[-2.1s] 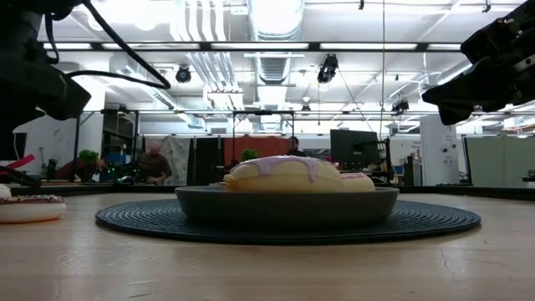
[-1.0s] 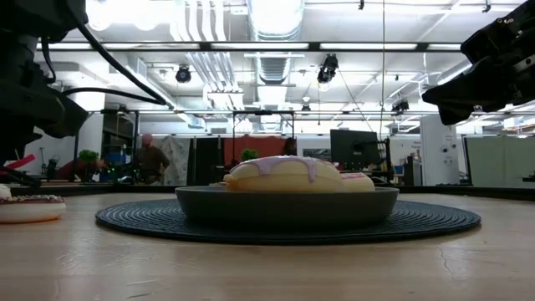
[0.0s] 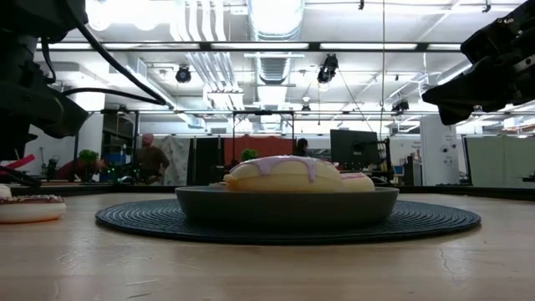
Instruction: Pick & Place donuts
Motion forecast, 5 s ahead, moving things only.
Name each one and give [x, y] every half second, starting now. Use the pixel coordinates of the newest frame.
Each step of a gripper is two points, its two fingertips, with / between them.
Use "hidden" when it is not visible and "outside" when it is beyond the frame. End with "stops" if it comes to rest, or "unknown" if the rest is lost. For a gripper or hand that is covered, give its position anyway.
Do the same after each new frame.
white frosted donut: [0, 199] [0, 197] [0, 192] [0, 180] [42, 155] [137, 130] [204, 122] [247, 121] [249, 124] [239, 142] [249, 158]
left gripper: [0, 195]/[0, 191] [0, 194]/[0, 192] [0, 189]/[0, 187] [0, 176]/[0, 177] [43, 152]/[50, 155] [142, 122]/[139, 129] [207, 113]/[203, 121] [249, 112]/[244, 120] [250, 114]/[245, 122] [242, 134]/[237, 140] [254, 152]/[248, 156]

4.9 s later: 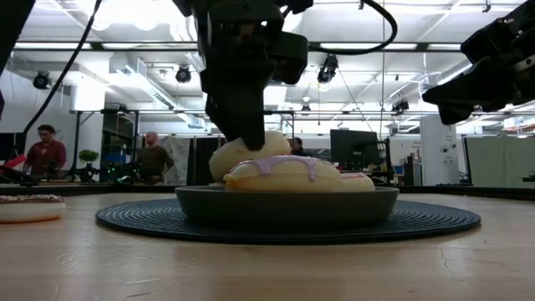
white frosted donut: [250, 157] [247, 162] [244, 171] [249, 169] [248, 174] [248, 187] stops
left gripper: [255, 150]/[248, 155] [252, 157]/[246, 161] [249, 168]/[243, 171] [255, 166]/[248, 168] [253, 168]/[247, 170] [246, 165]/[240, 166] [221, 141]/[222, 139] [196, 116]/[203, 111] [130, 120]/[157, 119] [65, 123]/[111, 127] [0, 127]/[65, 135]

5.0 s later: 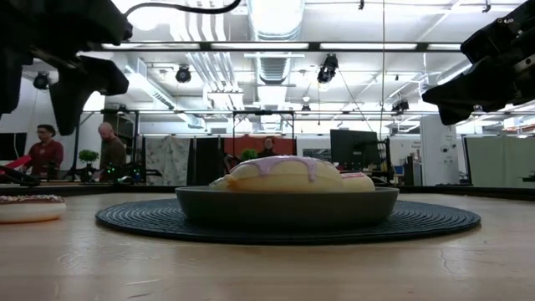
left gripper: [0, 127]/[65, 135] [0, 143]/[67, 150] [0, 160]/[70, 164] [0, 177]/[71, 178] [0, 193]/[71, 192] [0, 201]/[71, 199] [0, 209]/[71, 206] [0, 214]/[70, 211] [0, 217]/[69, 213] [0, 220]/[67, 216] [0, 221]/[65, 217]

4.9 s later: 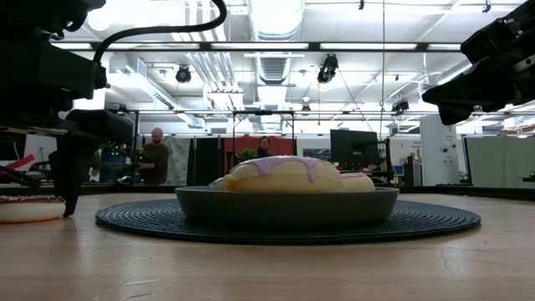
chocolate sprinkled donut: [26, 209] [23, 209] [38, 189] [131, 128] [212, 120] [248, 125] hidden hidden hidden hidden hidden
left gripper: [0, 221]/[66, 217] [0, 221]/[61, 217] [2, 202]/[71, 199] [110, 133]/[155, 137] [209, 125]/[222, 123] [247, 130]/[252, 129] [255, 152]/[259, 150] [260, 172]/[263, 169] [255, 181]/[260, 179] [252, 187]/[258, 185] [252, 188]/[258, 185]

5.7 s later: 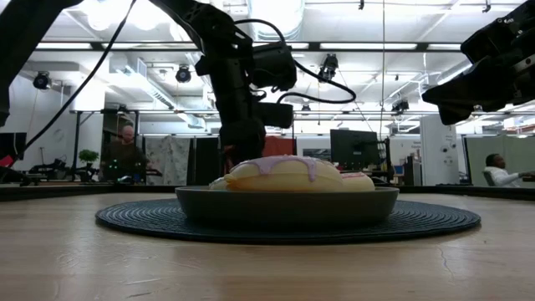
left gripper: [251, 188]/[259, 185] [257, 171]/[262, 168] [264, 155]/[265, 151] [264, 131]/[262, 127] [236, 89]/[226, 90] [215, 41]/[184, 60] [203, 22]/[169, 53] [196, 25]/[163, 56] [170, 42]/[139, 76] [148, 50]/[120, 86] [138, 56]/[112, 92]

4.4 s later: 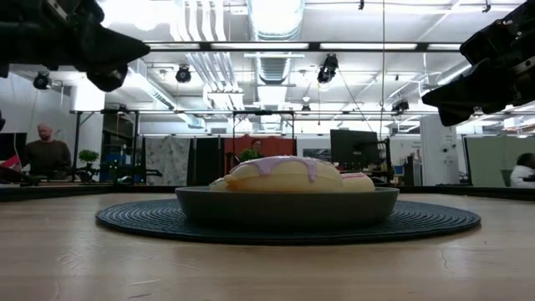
left gripper: [150, 48]/[121, 84] [140, 55]/[113, 91] [133, 62]/[108, 97] [133, 69]/[107, 103] stops

